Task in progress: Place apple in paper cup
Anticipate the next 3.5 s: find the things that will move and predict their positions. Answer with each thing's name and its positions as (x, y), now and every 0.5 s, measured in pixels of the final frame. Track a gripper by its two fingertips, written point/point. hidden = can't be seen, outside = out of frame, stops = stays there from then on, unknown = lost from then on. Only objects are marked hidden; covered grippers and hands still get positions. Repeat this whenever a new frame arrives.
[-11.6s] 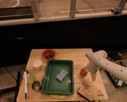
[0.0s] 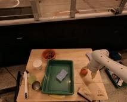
red apple: (84, 72) (84, 72) (87, 74) (87, 74) (87, 74) (87, 73) (88, 70) (88, 69)
robot's right gripper: (93, 79)/(83, 71) (92, 79)/(84, 71) (89, 76)/(86, 74) (88, 75)/(88, 75) (88, 75)/(87, 75) (88, 72)/(87, 72) (88, 69)/(87, 68) (87, 68)/(86, 67)

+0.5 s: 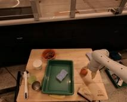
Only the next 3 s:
red apple: (84, 72) (87, 74) (87, 74) (87, 74) (87, 73) (88, 70) (88, 69)
robot's right gripper: (92, 79)/(84, 71) (89, 76)/(86, 74) (88, 75)/(88, 75) (88, 75)/(87, 75) (88, 72)/(87, 72) (88, 69)/(87, 68) (87, 68)/(86, 67)

